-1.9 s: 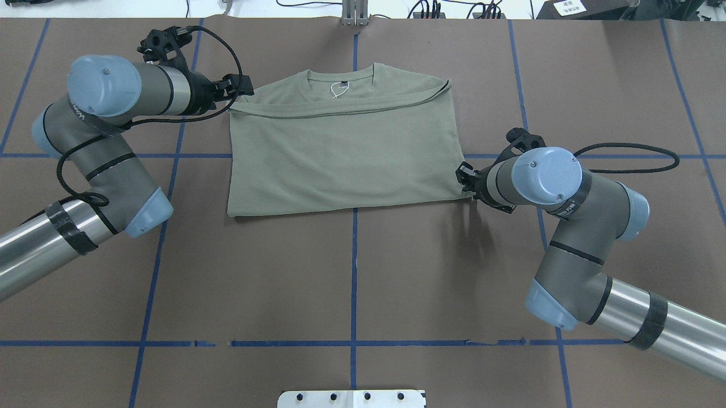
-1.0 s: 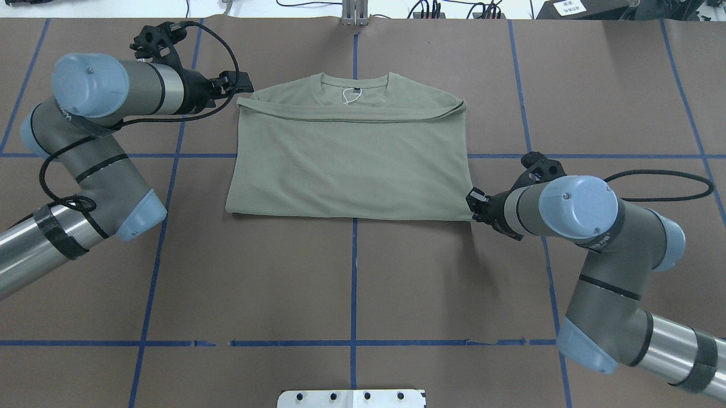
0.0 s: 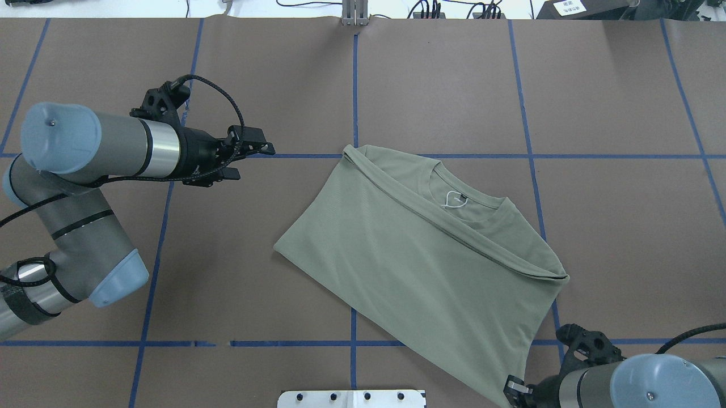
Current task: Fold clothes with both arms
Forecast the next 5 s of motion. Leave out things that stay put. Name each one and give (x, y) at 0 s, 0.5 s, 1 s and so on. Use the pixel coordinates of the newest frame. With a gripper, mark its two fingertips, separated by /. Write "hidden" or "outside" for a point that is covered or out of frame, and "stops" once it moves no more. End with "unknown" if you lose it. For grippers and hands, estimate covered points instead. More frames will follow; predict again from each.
olive green T-shirt: (429, 264) (433, 273) (433, 273) (431, 272) (420, 269) (410, 265) (393, 245) (374, 221) (356, 197) stops
robot's left gripper: (241, 172)/(272, 150) (261, 209)/(292, 184) (271, 255)/(303, 233) (273, 260)/(298, 243) (283, 254)/(288, 250) (267, 235)/(268, 234) (259, 152)/(260, 151) (280, 86)/(281, 86) (291, 76)/(292, 75) (288, 77)/(292, 75) (281, 70)/(298, 61)
robot's right gripper: (517, 406)/(518, 407) outside (491, 325)/(532, 356) (480, 287)/(517, 318) (478, 285)/(515, 317) (473, 282)/(510, 313) (474, 269)/(511, 301) (472, 255)/(507, 288) (461, 237)/(494, 271) (432, 215)/(467, 242) (415, 216)/(456, 230)

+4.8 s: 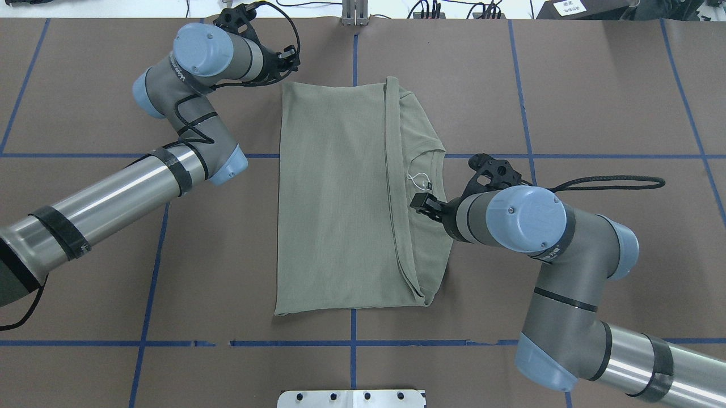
robot's left gripper: (282, 75)/(297, 67) (271, 77)/(289, 68) (259, 81)/(277, 71) (253, 83)/(272, 73) (252, 84)/(271, 74) (253, 83)/(272, 73) (256, 82)/(274, 72) (250, 83)/(269, 73) (244, 84)/(262, 73) stops
robot's right gripper: (421, 210)/(459, 230) (409, 234)/(454, 236) (405, 263)/(447, 248) (405, 277)/(445, 260) (400, 279)/(440, 262) (447, 283)/(486, 263) (466, 277)/(505, 257) (411, 248)/(450, 230) (397, 232)/(436, 216) (431, 224)/(470, 209) (467, 228)/(507, 210)

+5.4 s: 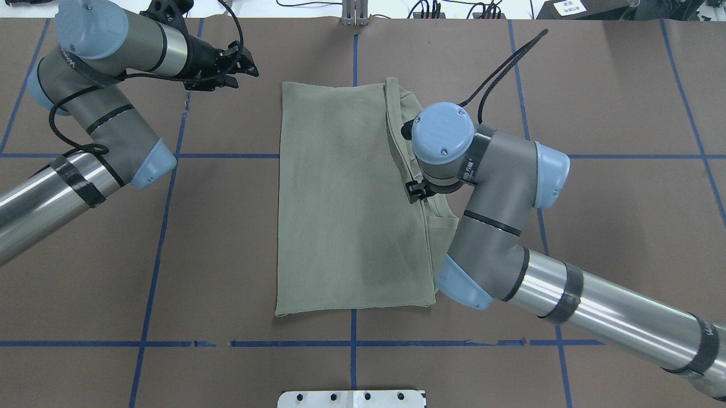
robot's left gripper: (238, 83)/(257, 73) (236, 84)/(254, 74) (234, 85)/(253, 75) (236, 83)/(255, 72) (236, 80)/(255, 69) (231, 81)/(250, 70) (230, 81)/(248, 70) (229, 81)/(248, 70) (229, 81)/(248, 70) (228, 82)/(247, 71) (219, 123)/(239, 108)
robot's right gripper: (425, 197)/(465, 181) (391, 171)/(428, 159) (416, 150)/(453, 136) (443, 138)/(480, 125) (405, 164)/(447, 167) (405, 220)/(443, 240) (409, 259)/(442, 285) (415, 279)/(445, 305) (423, 287)/(437, 299) (428, 292)/(430, 294) (428, 296)/(430, 298)

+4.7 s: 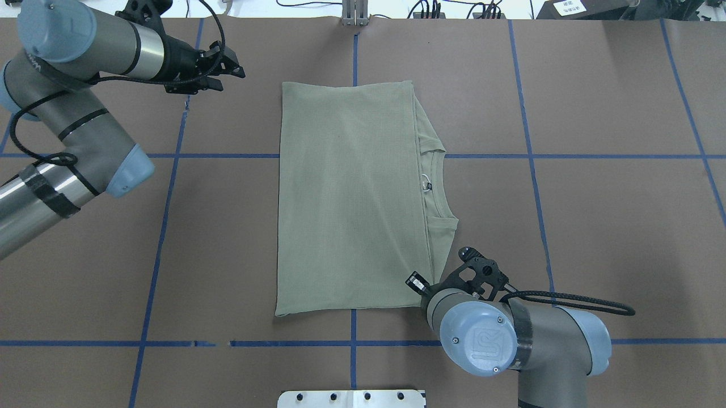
olive green T-shirt: (357, 197) (358, 201) (359, 202) (359, 203) (360, 203) (360, 204) (361, 204) (361, 204) (361, 204) (361, 208) (361, 212)
robot's left gripper: (224, 86)/(243, 74) (229, 154)/(249, 139) (255, 260)/(277, 241) (262, 299)/(284, 284) (268, 312)/(287, 298) (271, 314)/(288, 303) (274, 317)/(287, 308) (276, 318)/(287, 311) (283, 315)/(284, 314) (288, 333)/(289, 333) (291, 368)/(292, 367)
robot's right gripper: (428, 292)/(430, 294) (428, 297)/(430, 299) (428, 299)/(429, 301) (427, 300)/(429, 301) (428, 300)/(430, 301) (427, 300)/(429, 302) (426, 301)/(428, 302) (426, 301)/(428, 303) (426, 301)/(428, 303) (423, 315)/(426, 317) (430, 336)/(433, 337)

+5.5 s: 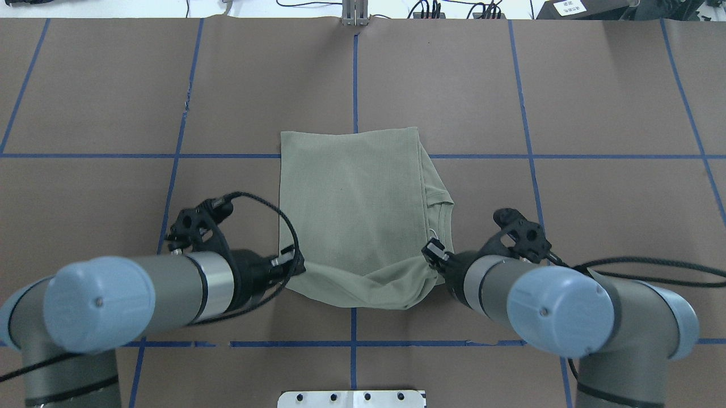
olive green T-shirt: (361, 216) (361, 206) (362, 196) (362, 192) (360, 190) stops
robot's left gripper: (299, 269)/(300, 268) (282, 179)/(283, 178) (281, 158)/(282, 158) (281, 150)/(282, 149) (280, 139)/(281, 138) (272, 131)/(278, 128) (248, 106)/(264, 99) (219, 86)/(236, 82) (133, 59)/(151, 59) (11, 29)/(31, 35) outside
robot's right gripper: (434, 264)/(436, 266) (433, 189)/(435, 191) (420, 158)/(422, 159) (415, 146)/(417, 148) (412, 138)/(414, 140) (418, 125)/(427, 133) (450, 85)/(483, 106) (462, 80)/(498, 98) (530, 90)/(569, 103) (661, 96)/(704, 95) (713, 102)/outside

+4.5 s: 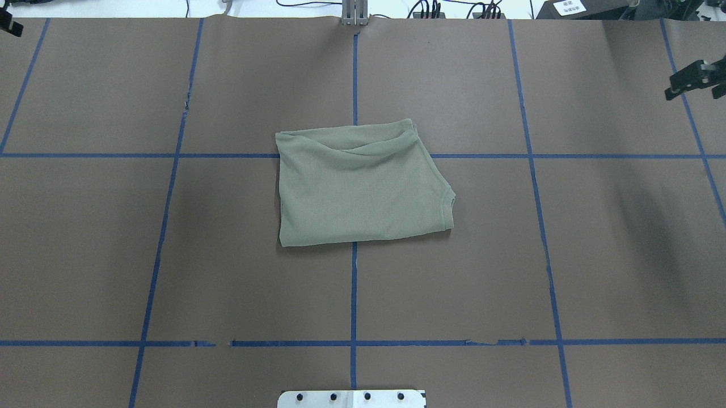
robot's left gripper: (4, 28)/(24, 34) outside outside outside outside outside outside outside outside outside outside
robot's right gripper: (667, 96)/(711, 95) (713, 102)/outside (717, 112)/outside (721, 120)/outside outside outside stops

